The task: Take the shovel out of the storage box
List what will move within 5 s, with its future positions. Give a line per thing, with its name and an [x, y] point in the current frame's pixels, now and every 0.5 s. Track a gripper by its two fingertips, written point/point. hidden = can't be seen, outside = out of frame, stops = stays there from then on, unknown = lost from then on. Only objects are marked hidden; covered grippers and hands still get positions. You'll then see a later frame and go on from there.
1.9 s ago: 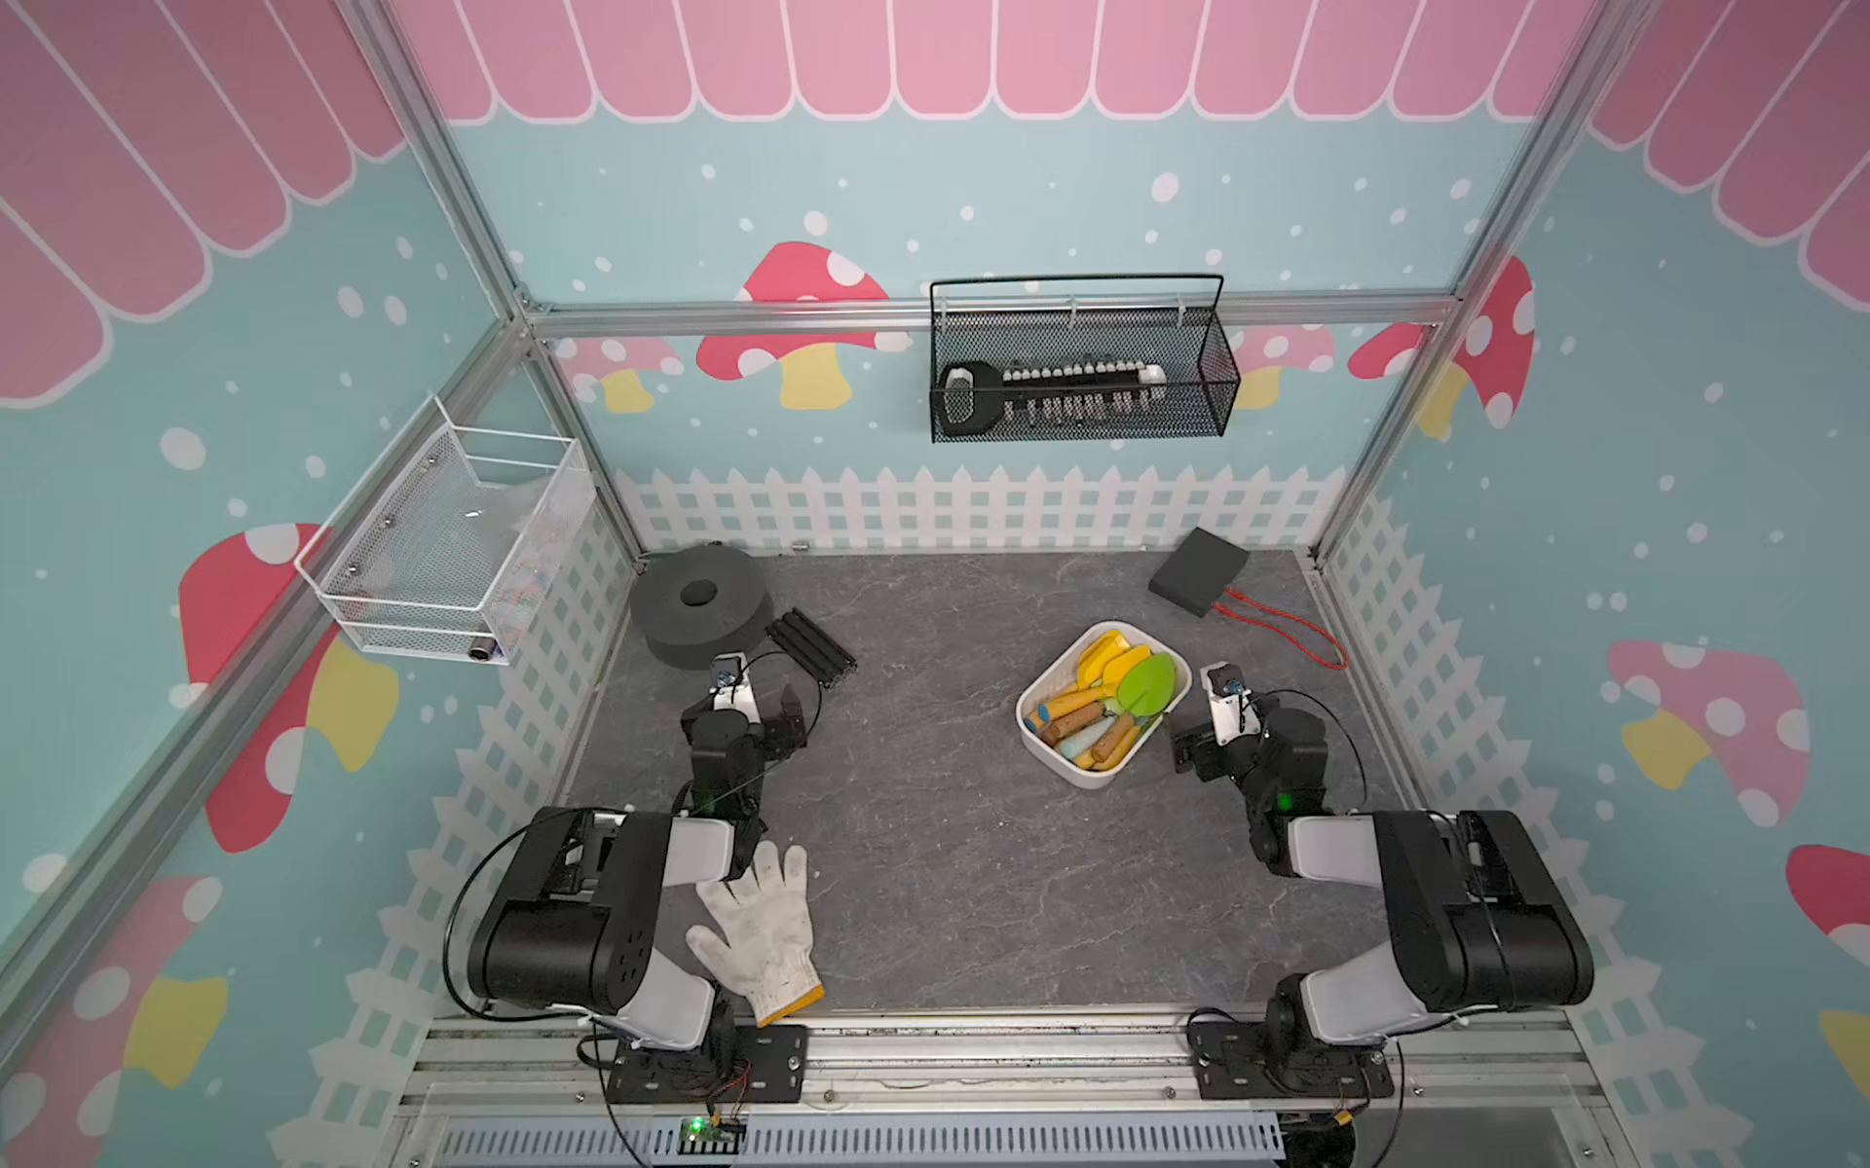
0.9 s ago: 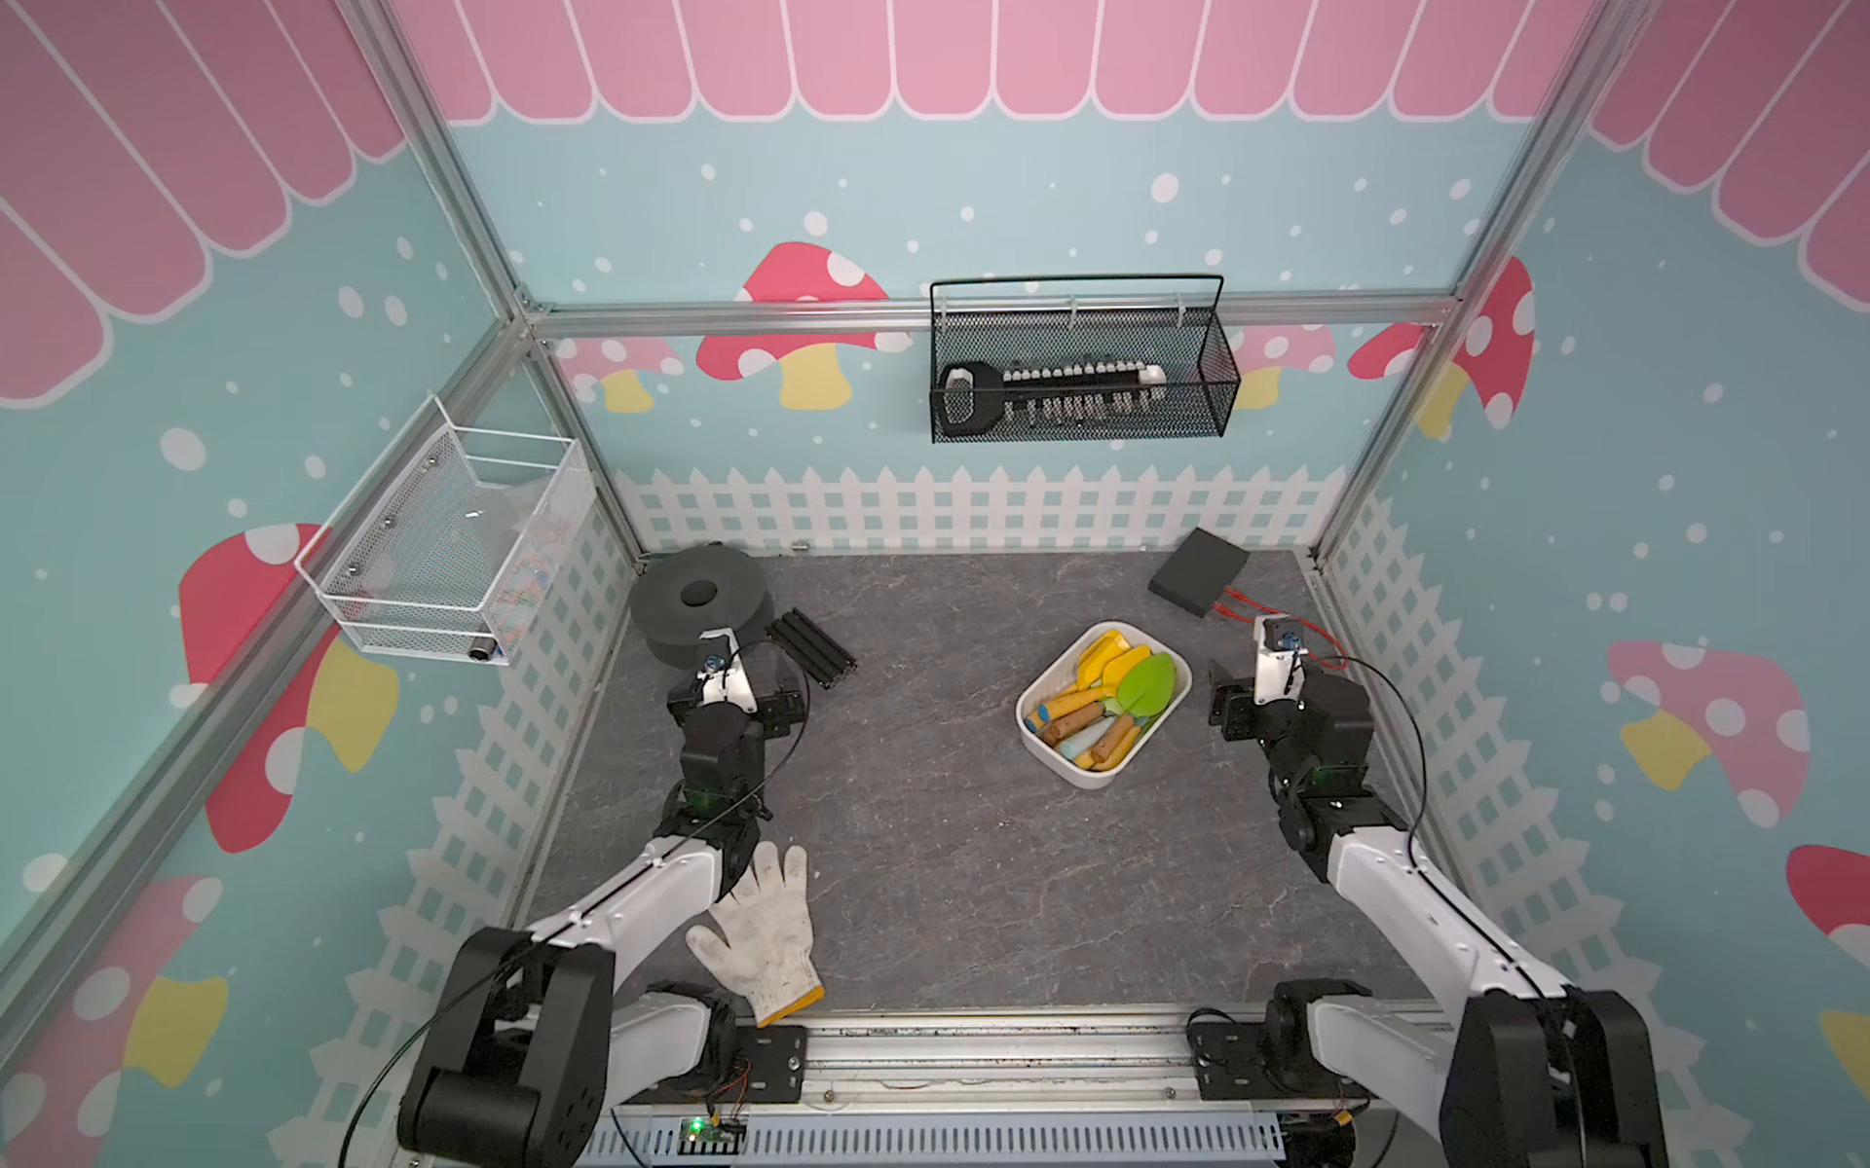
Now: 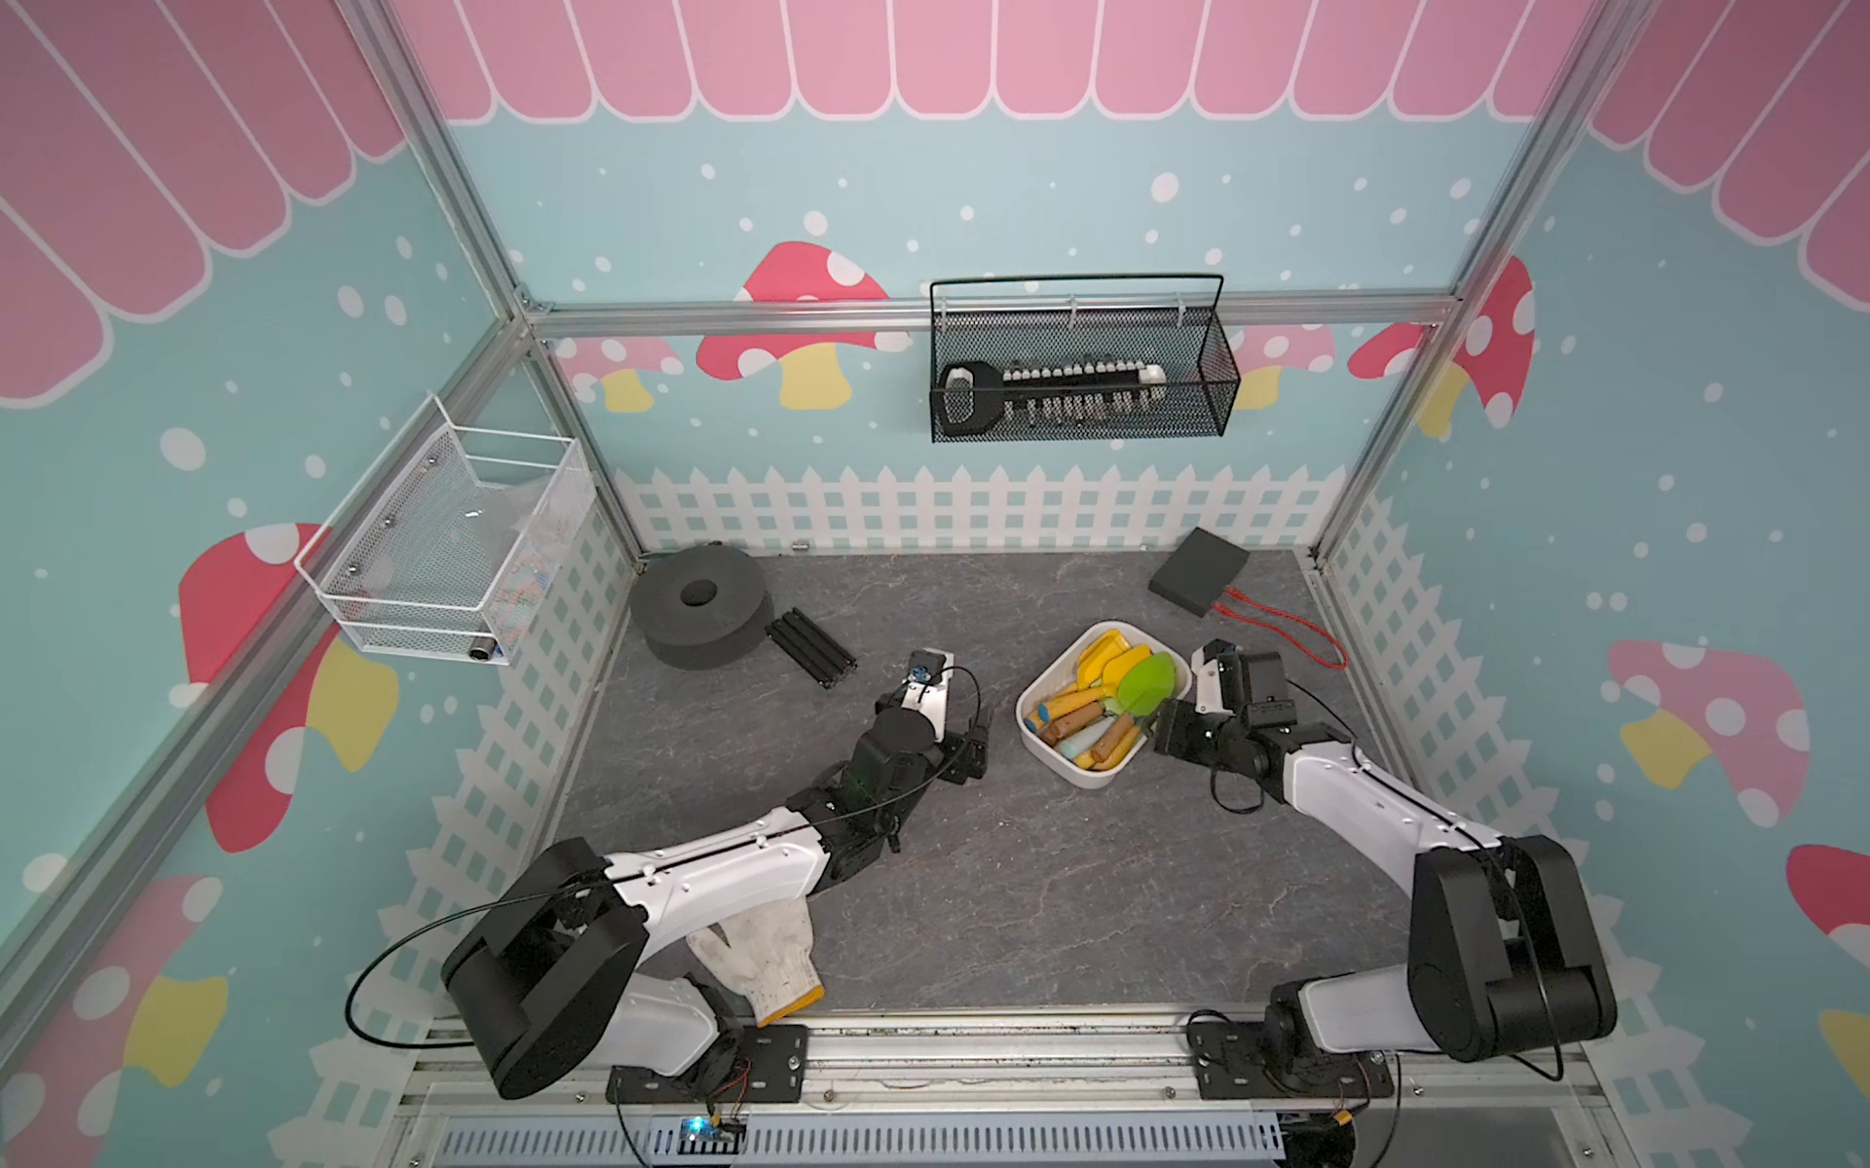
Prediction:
white storage box: [1104, 704] [1104, 704] [1102, 714] [1119, 733] [1133, 741] stops
yellow shovel with blue-tipped handle: [1096, 683] [1096, 683] [1090, 697] [1098, 723] [1106, 734] stops
pale green shovel with wooden handle: [1104, 701] [1104, 701] [1102, 719] [1114, 744] [1128, 753] stops
yellow shovel with wooden handle: [1084, 675] [1084, 675] [1074, 693] [1078, 720] [1087, 731] stops
robot's left gripper: [928, 692]/[991, 710] [915, 705]/[978, 722] [903, 706]/[968, 721] stops
robot's right gripper: [1145, 724]/[1177, 734] [1152, 710]/[1178, 718] [1161, 710]/[1170, 713] [1173, 714]/[1176, 715] [1174, 704]/[1206, 702] [1140, 743]/[1173, 735] [1146, 755]/[1171, 746] [1148, 753]/[1171, 744] [1145, 750]/[1166, 744] [1145, 749]/[1158, 745] [1133, 737]/[1147, 734]

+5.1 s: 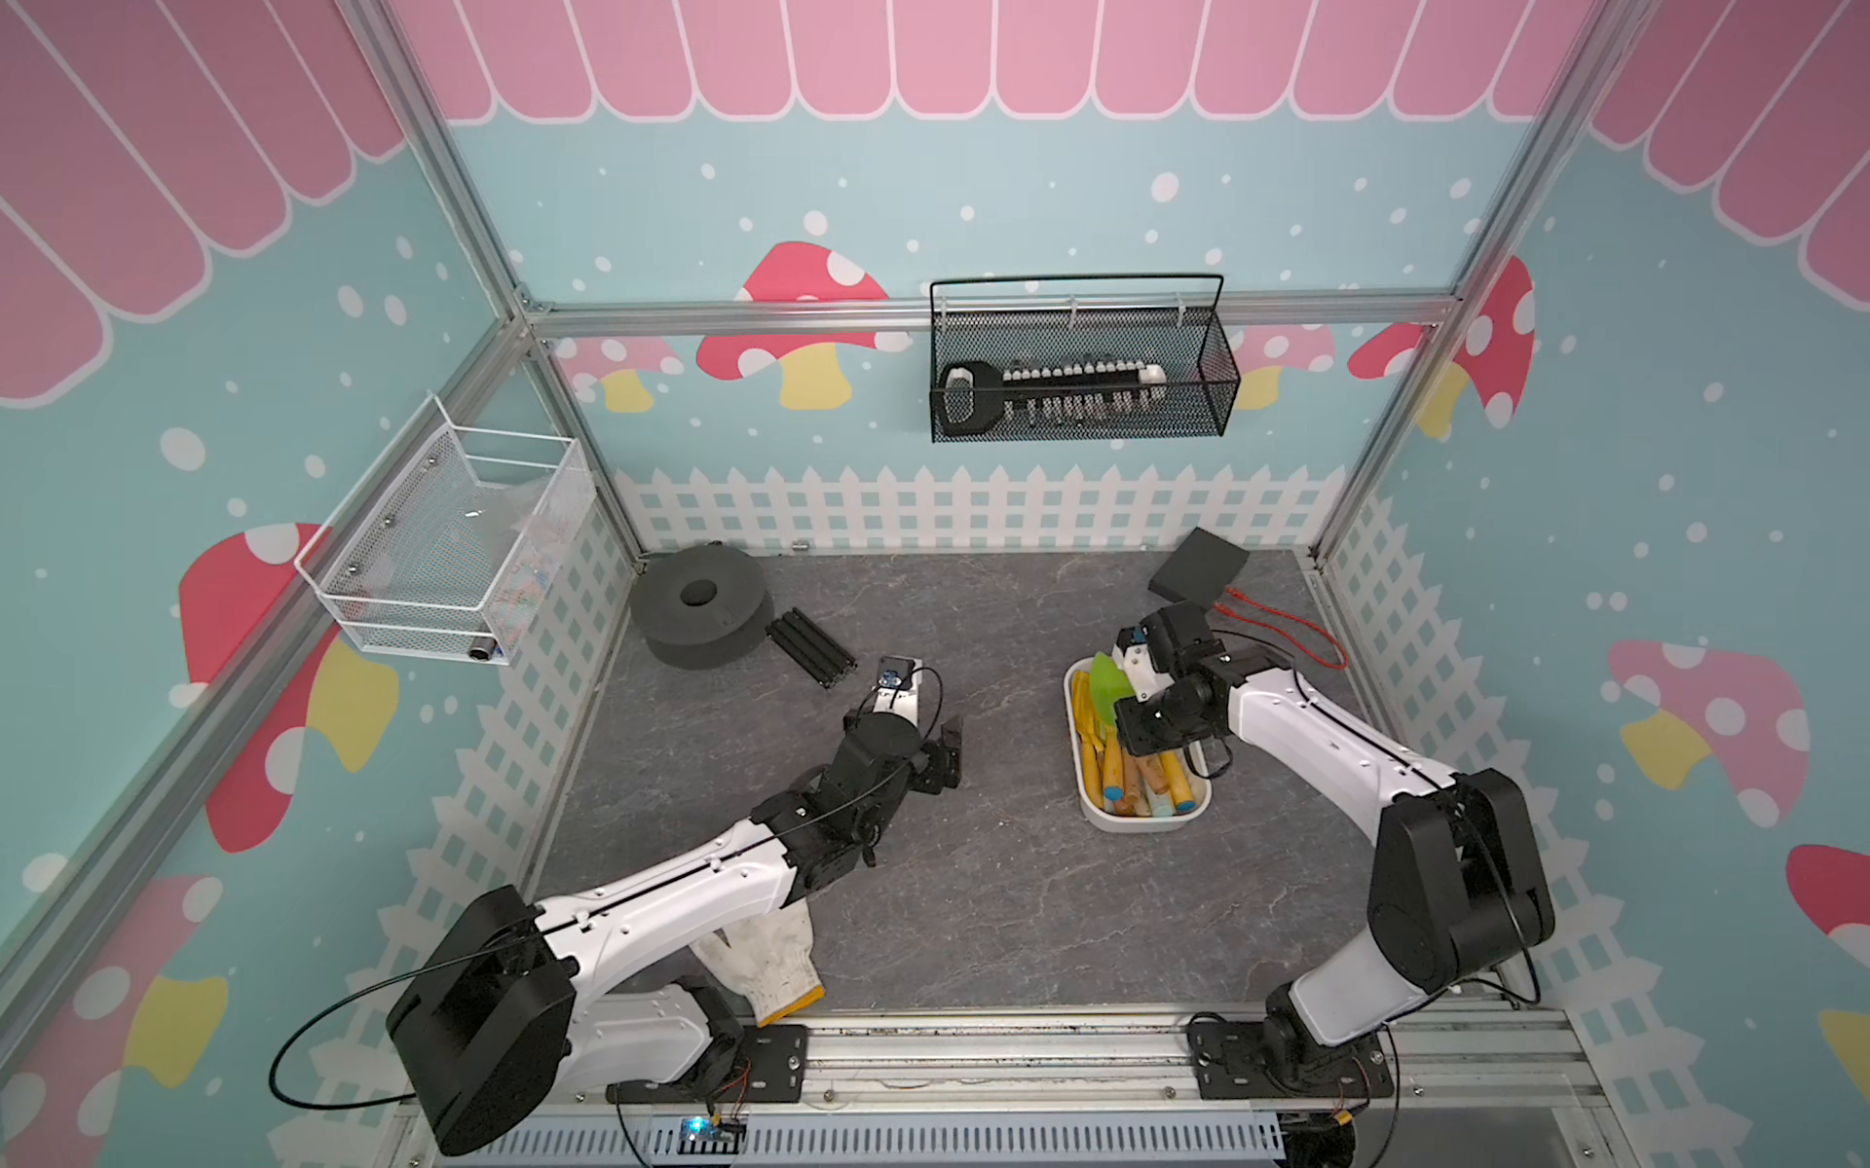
bright green shovel with wooden handle: [1125, 712] [1005, 686] [917, 675] [896, 684] stops
robot's left gripper: [894, 709]/[960, 720] [842, 711]/[906, 708] [815, 713]/[880, 702] [802, 719]/[868, 703] [799, 719]/[866, 702] [799, 722]/[865, 705] [803, 721]/[869, 705] [836, 721]/[899, 711] [887, 720]/[946, 723] [903, 723]/[963, 731] [903, 723]/[963, 731]
robot's right gripper: [1123, 739]/[1136, 736] [1002, 711]/[1015, 709] [913, 696]/[925, 695] [886, 696]/[898, 697] [889, 699]/[901, 701] [880, 696]/[903, 698] [888, 690]/[913, 689] [939, 695]/[966, 689] [1029, 725]/[1055, 716] [1095, 752]/[1118, 747] [1096, 761]/[1126, 757]

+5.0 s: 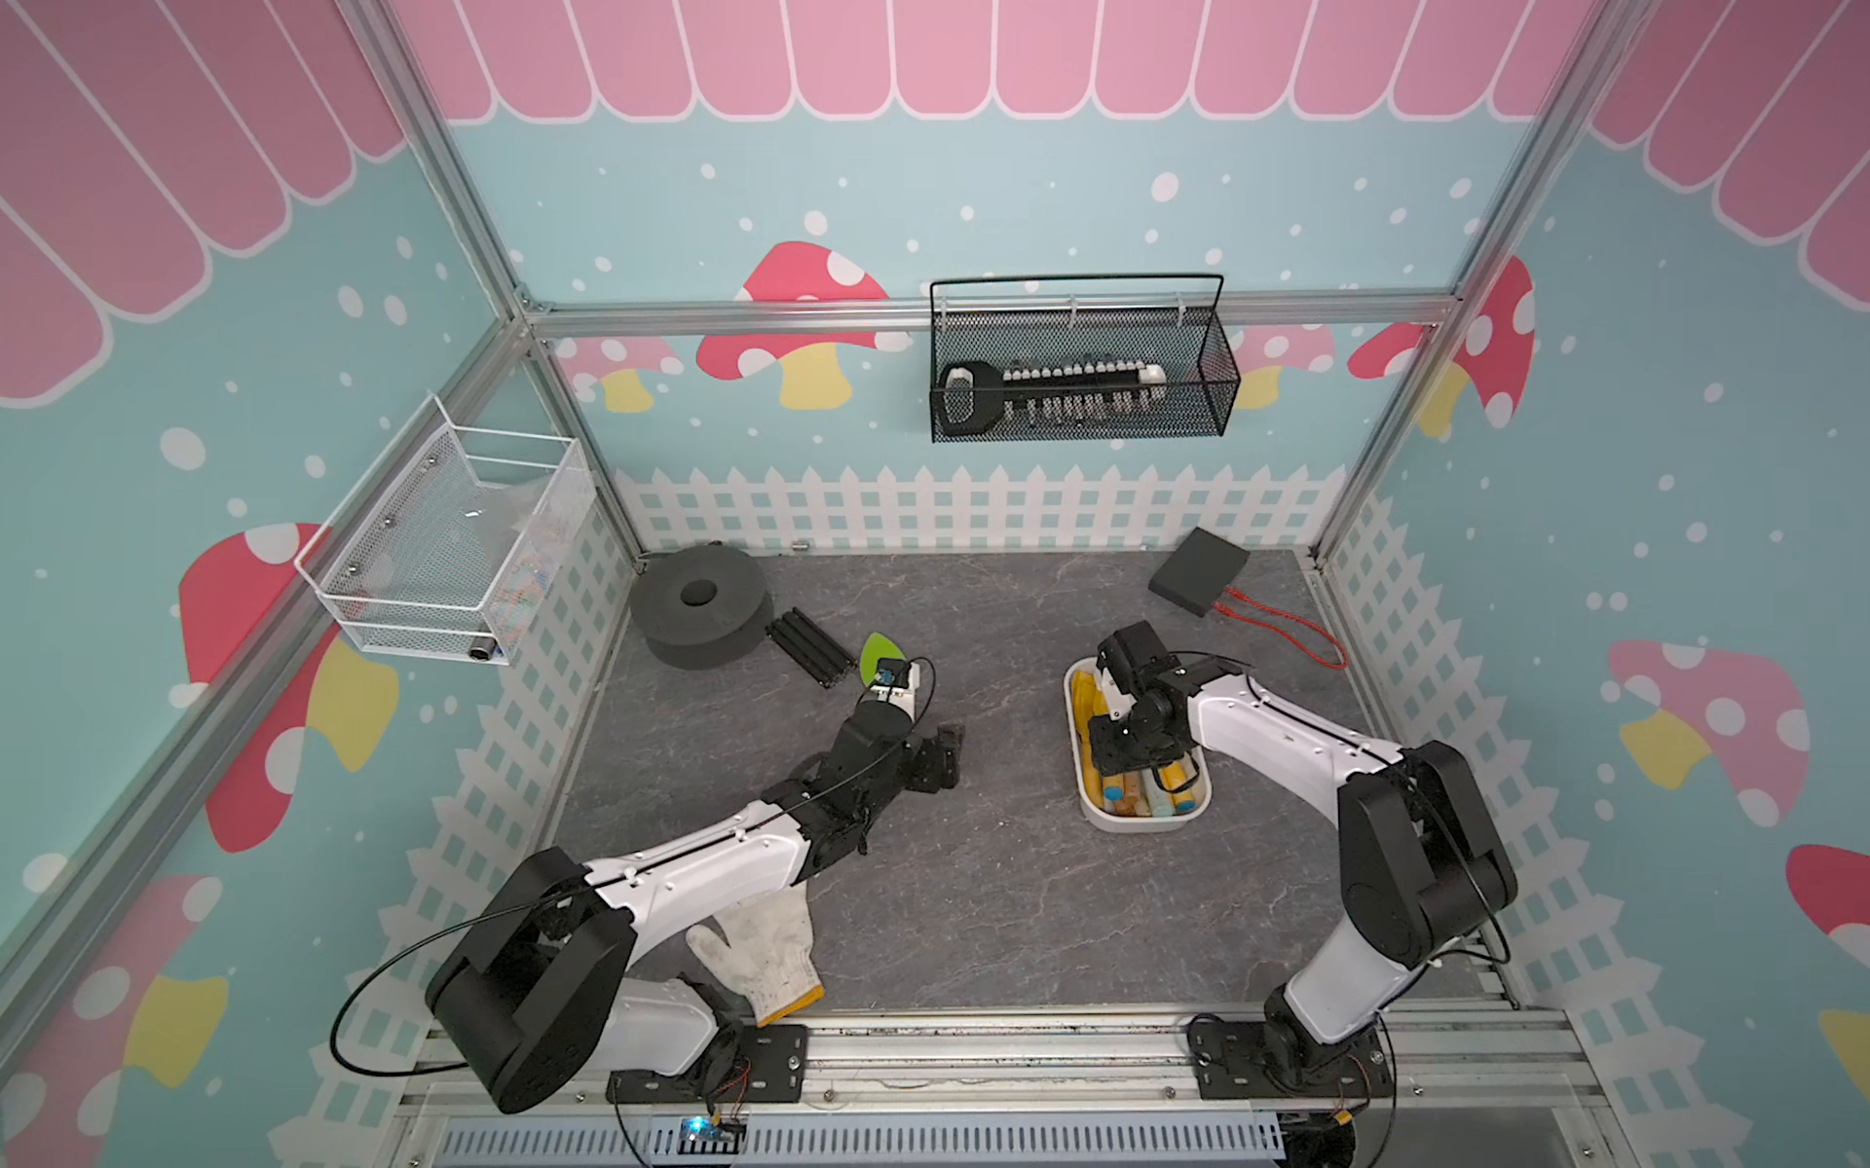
yellow shovel with blue-tipped handle: [1107, 736] [1107, 736] [1116, 736] [1119, 736] [1125, 736] [1130, 733] [1115, 729] [1057, 713] [994, 692] [955, 679] [937, 675]
robot's left gripper: [903, 723]/[963, 731] [903, 723]/[962, 731] [903, 723]/[963, 731] [903, 723]/[963, 731] [903, 721]/[962, 730] [902, 720]/[961, 729] [898, 720]/[958, 729] [871, 721]/[934, 726] [849, 720]/[912, 719] stops
robot's right gripper: [1096, 761]/[1126, 757] [1107, 747]/[1130, 744] [1116, 751]/[1145, 746] [1120, 755]/[1146, 750] [1123, 752]/[1137, 749] [1128, 747]/[1141, 745] [1118, 738]/[1130, 736] [1049, 727]/[1061, 724] [988, 707]/[1000, 705] [948, 693]/[959, 693] [930, 690]/[941, 691]

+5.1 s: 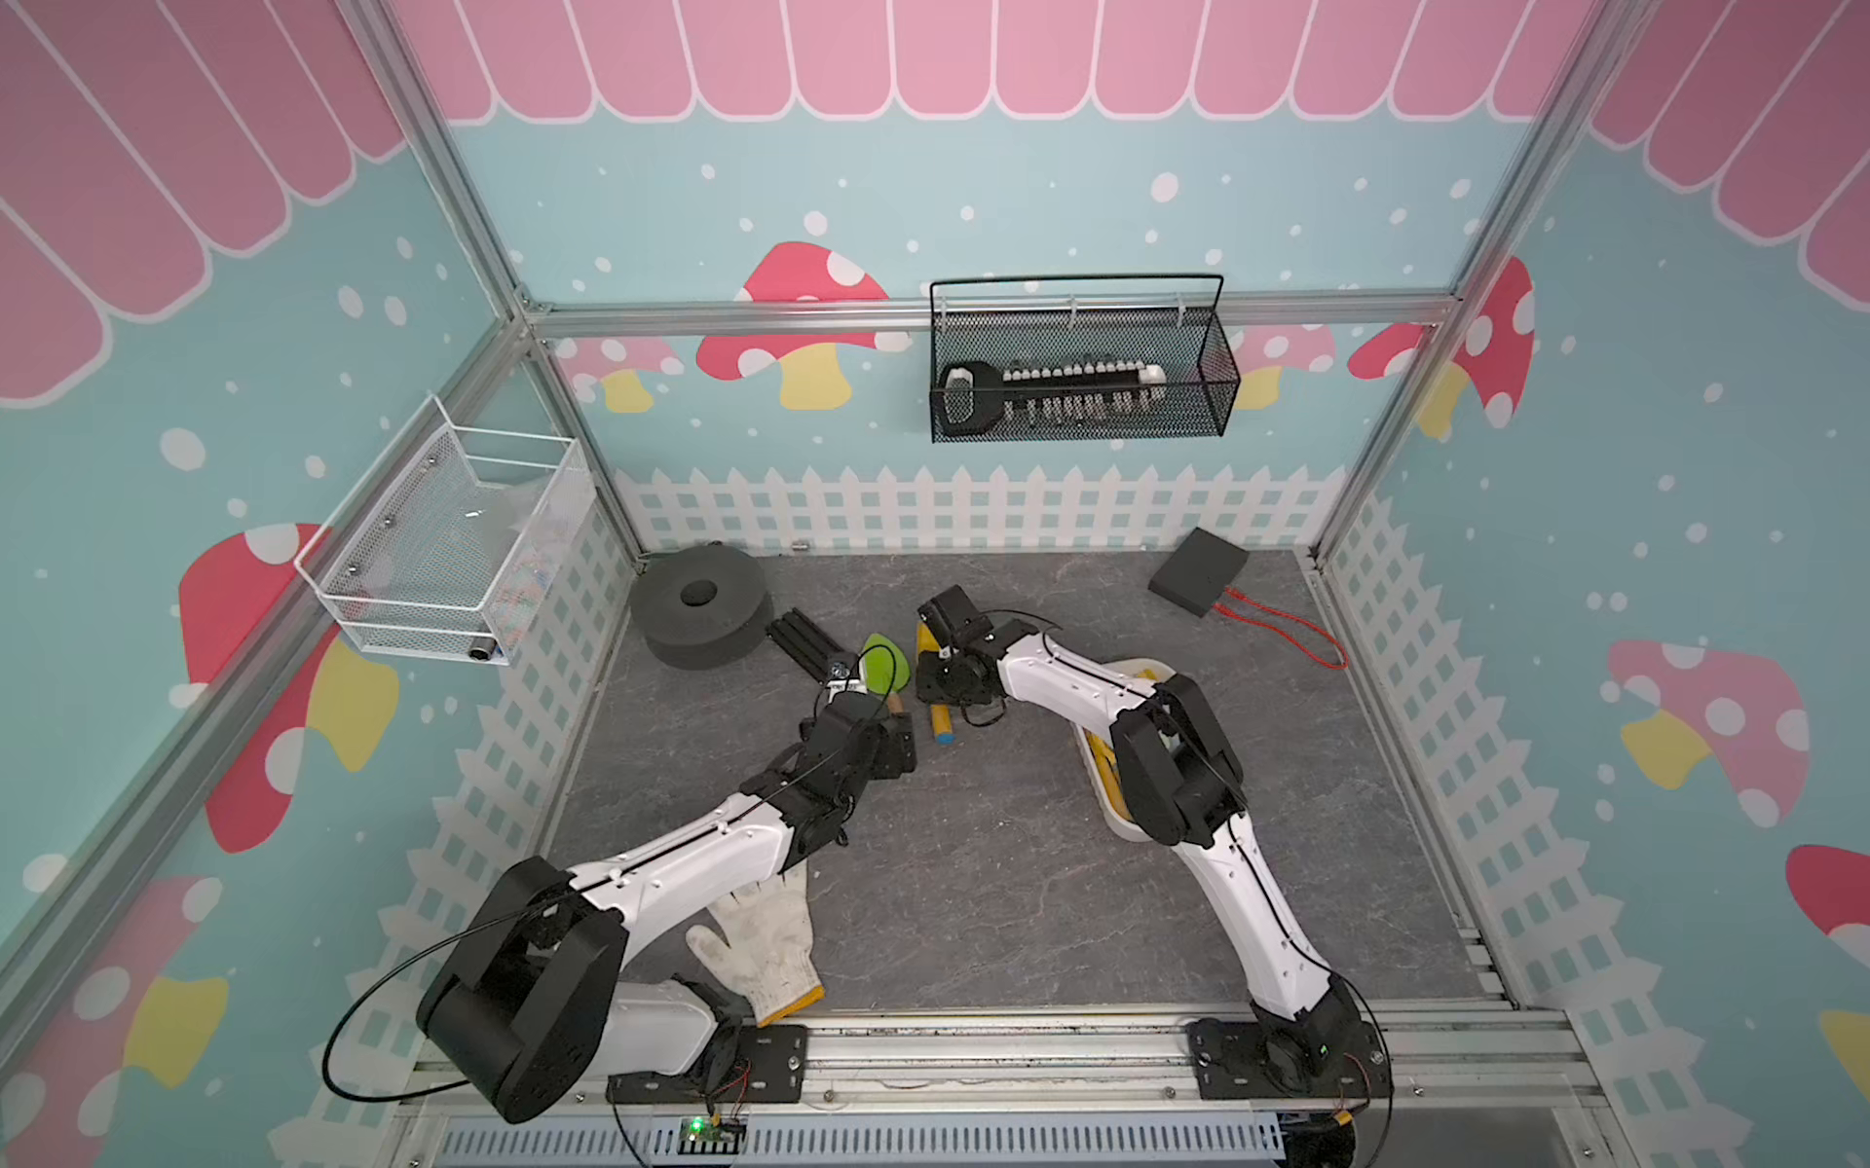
pale green shovel with wooden handle: hidden hidden hidden hidden hidden [1145, 756] [1145, 756] [1145, 756] [1145, 756] [1145, 747] [1140, 714]
robot's left gripper: [842, 721]/[906, 719] [842, 720]/[906, 718] [841, 721]/[905, 718] [841, 727]/[904, 724] [854, 722]/[916, 720] [888, 714]/[950, 716] stops
robot's right gripper: [928, 688]/[939, 689] [922, 682]/[934, 684] [913, 679]/[931, 681] [916, 692]/[941, 690] [939, 695]/[965, 688] [992, 714]/[1021, 699] [1063, 738]/[1094, 722] [1123, 765]/[1159, 753] [1132, 784]/[1165, 774] [1135, 788]/[1156, 782] [1143, 761]/[1159, 757]

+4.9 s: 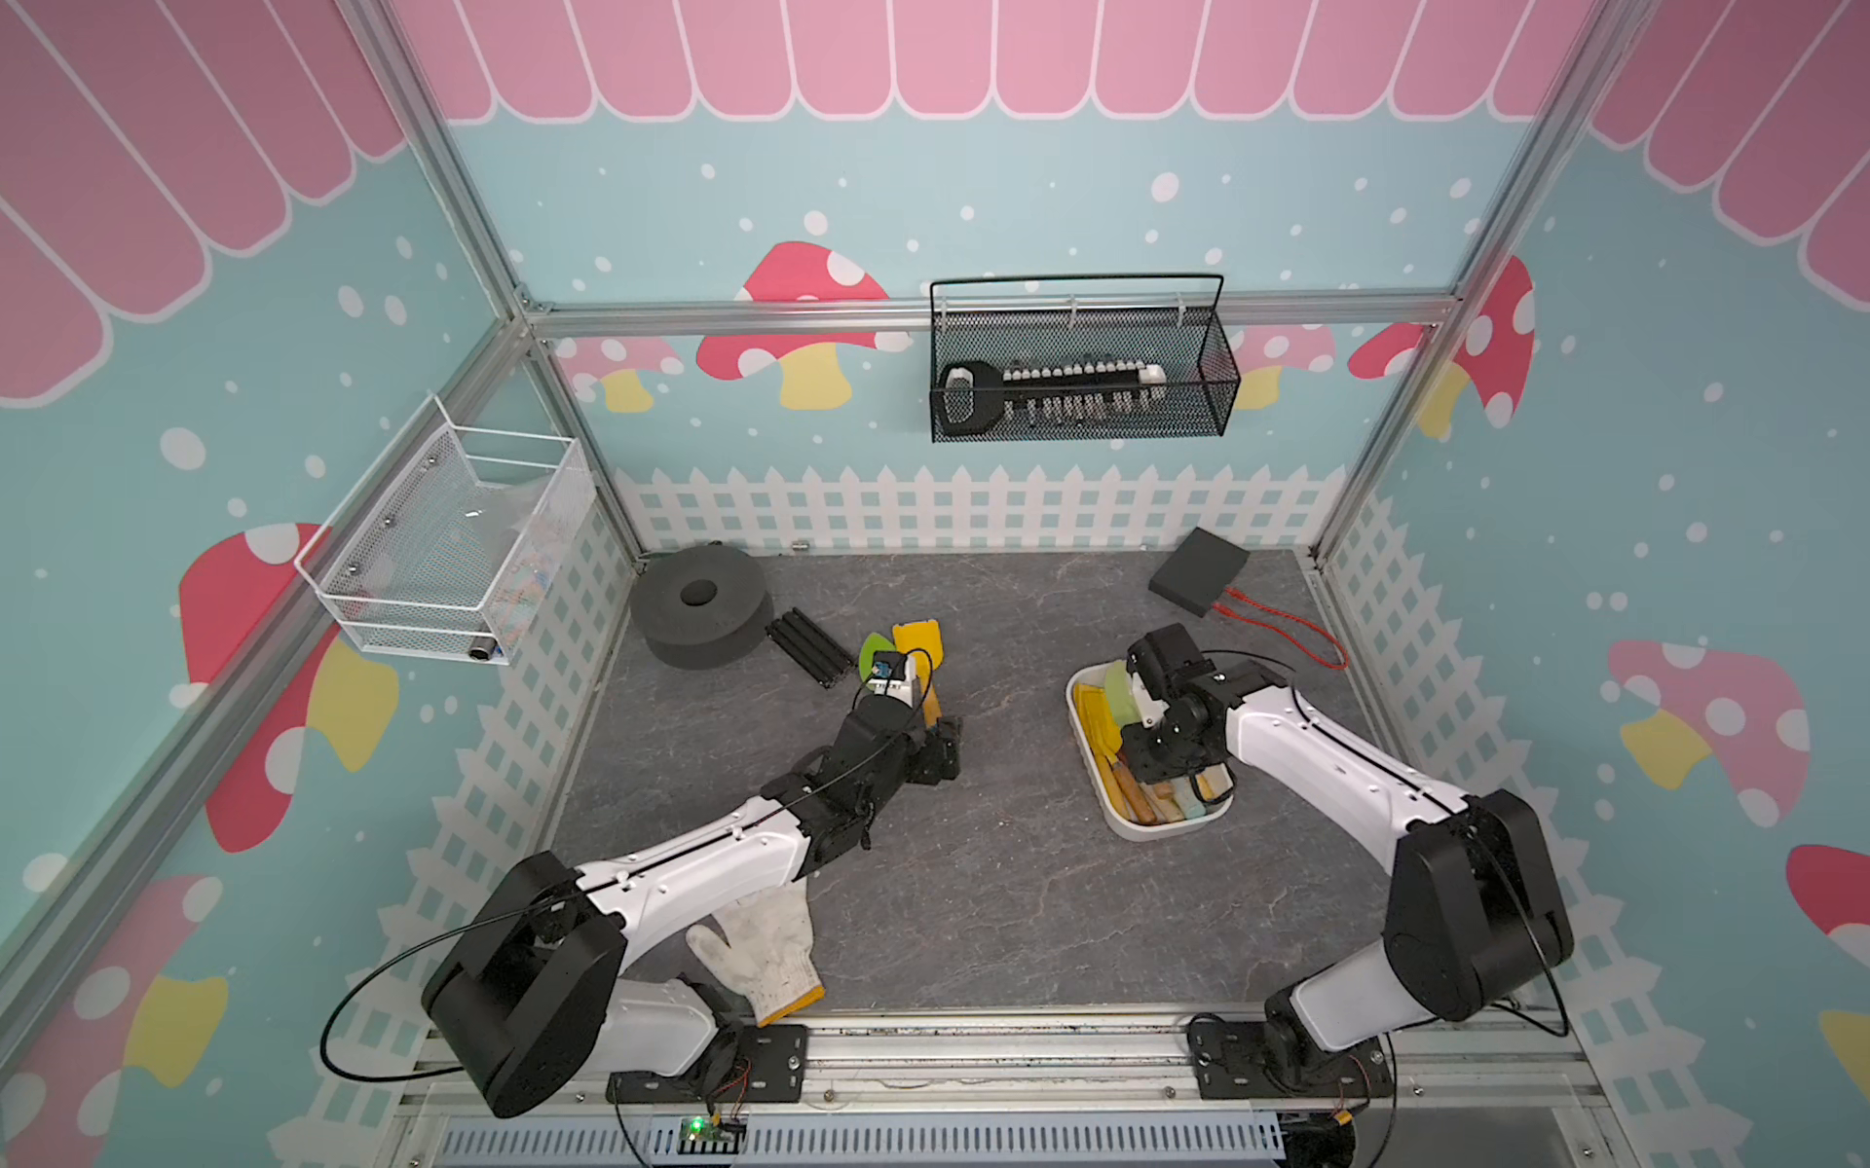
pale green shovel with wooden handle: [1140, 721] [1096, 696] [1041, 679] [985, 660] [974, 660] stops
robot's right gripper: [1143, 766]/[1159, 762] [1126, 753]/[1142, 750] [1055, 728]/[1069, 726] [985, 701]/[998, 699] [968, 695]/[982, 695] [970, 697]/[983, 697] [963, 694]/[982, 694] [952, 692]/[976, 690] [981, 684]/[1008, 679] [1032, 746]/[1057, 737] [1084, 762]/[1107, 756]

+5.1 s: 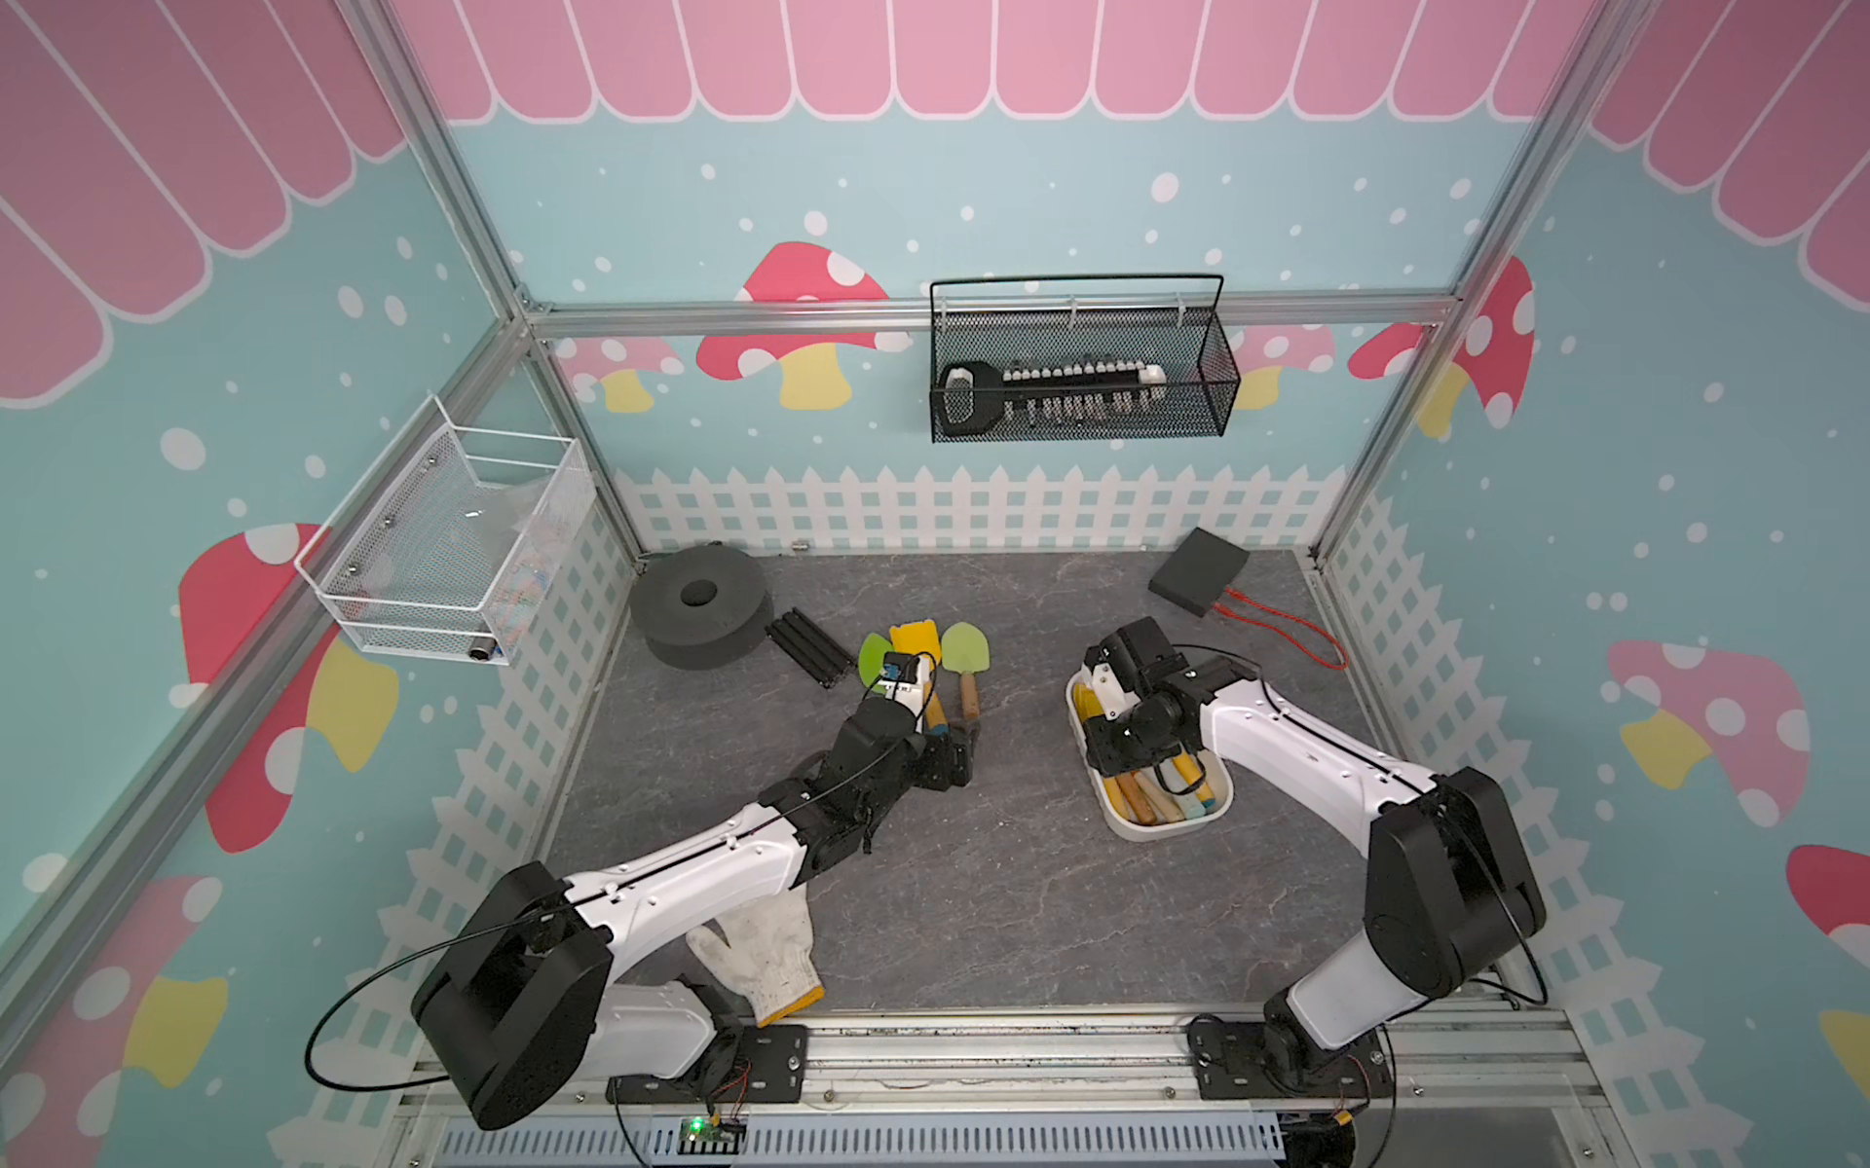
yellow shovel with wooden handle: [1110, 748] [1110, 748] [1110, 748] [1112, 748] [1115, 745] [1107, 730] [1089, 717] [1070, 706] [1048, 696] [1028, 694] [1028, 698]
robot's left gripper: [917, 717]/[978, 726] [919, 724]/[978, 733] [918, 724]/[978, 733] [917, 720]/[978, 729] [916, 719]/[977, 728] [916, 716]/[976, 725] [951, 722]/[1007, 738] [999, 744]/[1044, 765] [1030, 751]/[1062, 764] stops
robot's right gripper: [1090, 760]/[1110, 754] [1091, 744]/[1109, 740] [1083, 728]/[1099, 725] [1084, 722]/[1093, 720] [1088, 715]/[1090, 715] [1083, 690]/[1084, 690] [1076, 669]/[1077, 669] [1047, 653]/[1048, 653] [1033, 656]/[1034, 656] [1011, 659]/[1012, 659] [996, 650]/[1024, 651]

